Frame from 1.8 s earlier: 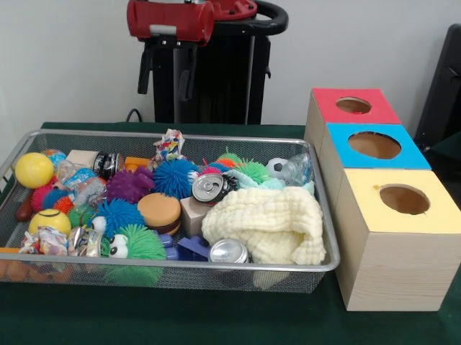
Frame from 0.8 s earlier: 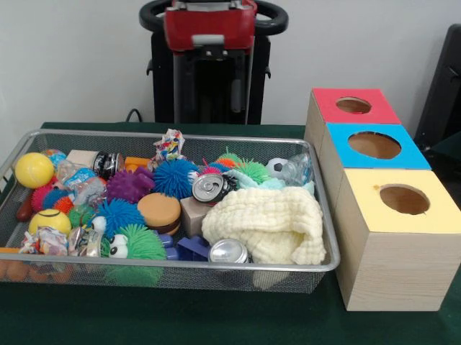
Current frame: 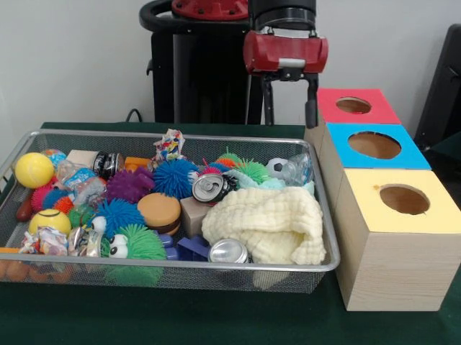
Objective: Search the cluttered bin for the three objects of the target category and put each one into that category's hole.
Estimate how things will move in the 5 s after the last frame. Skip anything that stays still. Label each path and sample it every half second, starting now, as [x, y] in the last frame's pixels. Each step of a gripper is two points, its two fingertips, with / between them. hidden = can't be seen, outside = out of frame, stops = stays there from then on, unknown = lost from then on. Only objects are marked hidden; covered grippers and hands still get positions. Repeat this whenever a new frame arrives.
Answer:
gripper: [307, 125]/[278, 125] [260, 128]/[230, 127] [181, 125]/[148, 125] [207, 126]/[175, 126] [249, 126]/[218, 126] [235, 127]/[205, 126] [226, 126]/[196, 125] [226, 124]/[196, 122] [221, 112]/[189, 110] [198, 109]/[164, 107] [192, 115]/[159, 113]

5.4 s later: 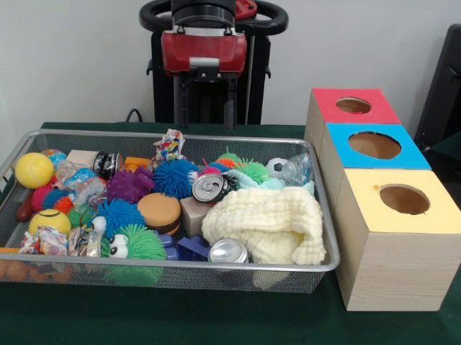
gripper: [208, 123]/[175, 122] [235, 133]/[204, 132] [230, 133]/[198, 132] [213, 133]/[181, 131] [196, 132]/[164, 130] [197, 131]/[164, 129] [195, 132]/[162, 129] [179, 130]/[146, 128] [172, 130]/[140, 127] [231, 126]/[199, 127] [268, 130]/[235, 133]

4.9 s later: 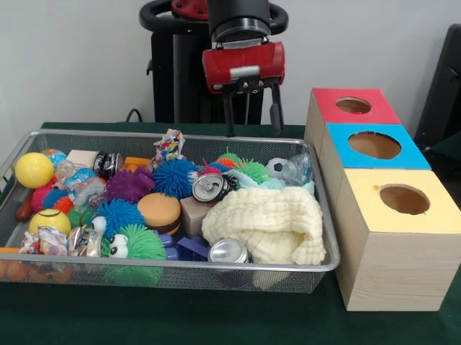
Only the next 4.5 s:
gripper: [267, 130]/[234, 134] [225, 149]/[193, 149] [219, 171]/[188, 170] [253, 136]/[223, 133] [228, 110]/[197, 103] [268, 129]/[236, 126] [283, 148]/[251, 144] [277, 152]/[243, 150] [276, 147]/[242, 146] [294, 96]/[262, 92]

